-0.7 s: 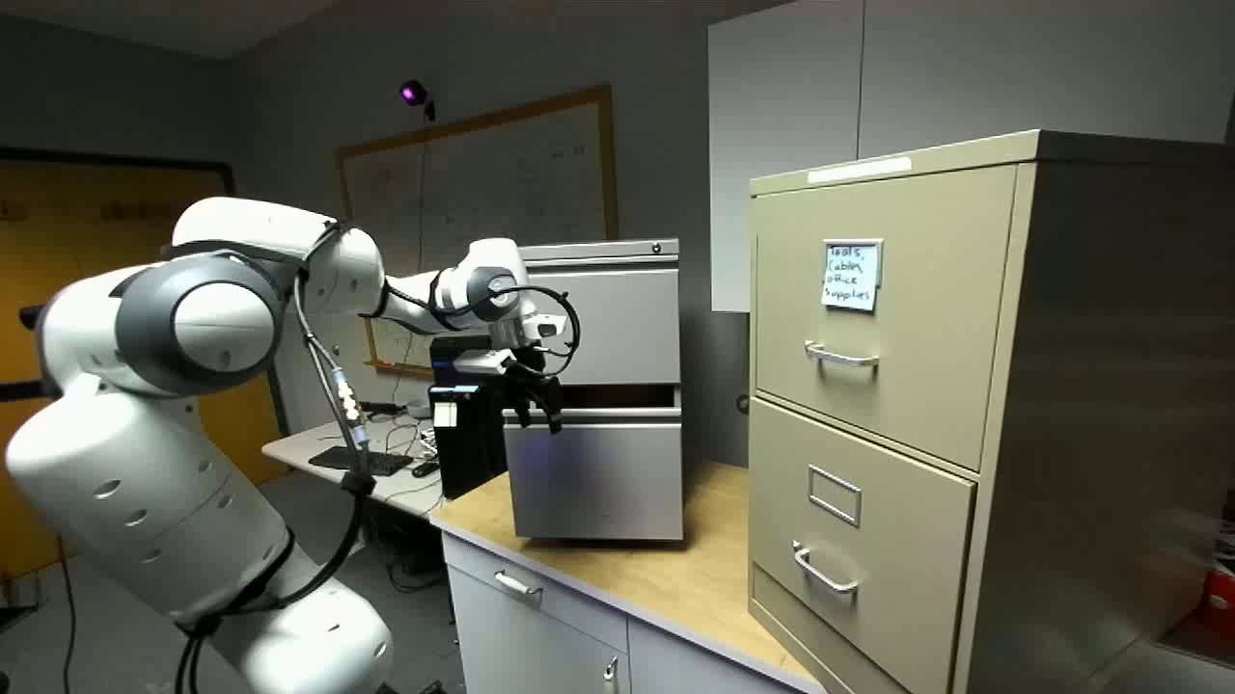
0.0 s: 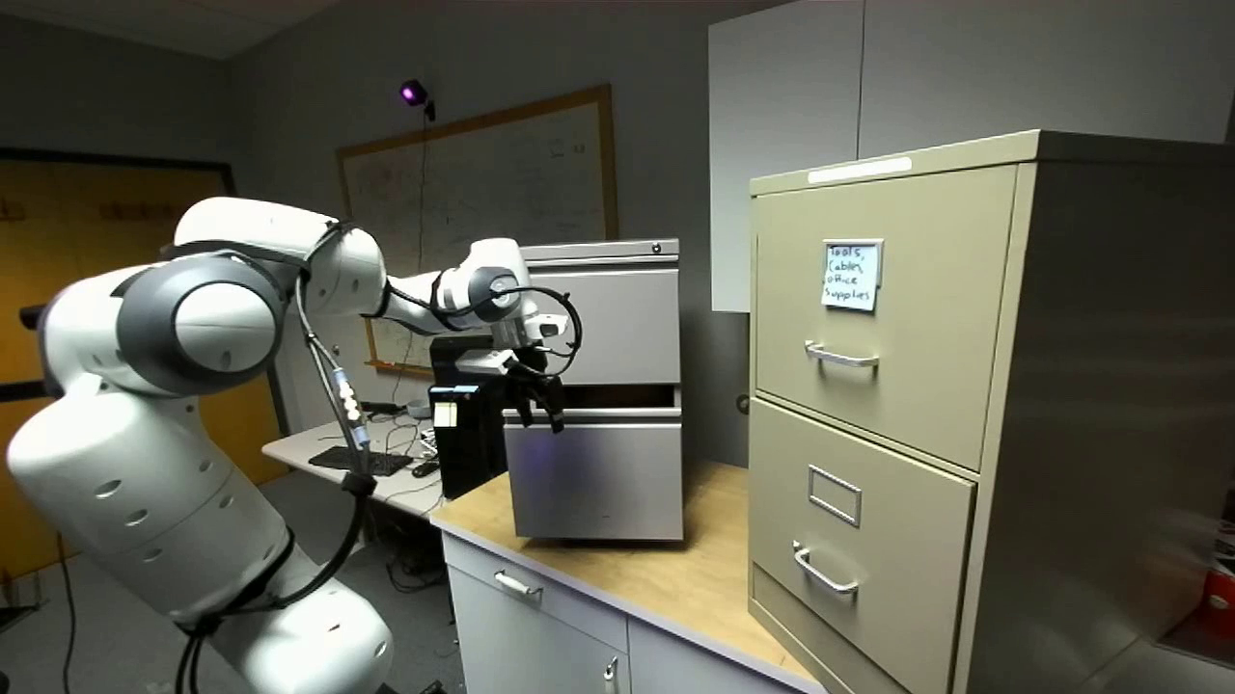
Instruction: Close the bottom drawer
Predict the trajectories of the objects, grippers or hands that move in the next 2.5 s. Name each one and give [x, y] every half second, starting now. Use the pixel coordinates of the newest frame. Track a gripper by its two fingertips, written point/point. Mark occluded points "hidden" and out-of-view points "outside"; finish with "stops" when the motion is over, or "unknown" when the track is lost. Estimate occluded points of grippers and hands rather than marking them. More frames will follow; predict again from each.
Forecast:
gripper: [559, 431]/[531, 425] [611, 438]/[584, 428] [657, 454]/[640, 444] [660, 438]/[659, 437] [658, 425]/[656, 423] [655, 408]/[654, 407]

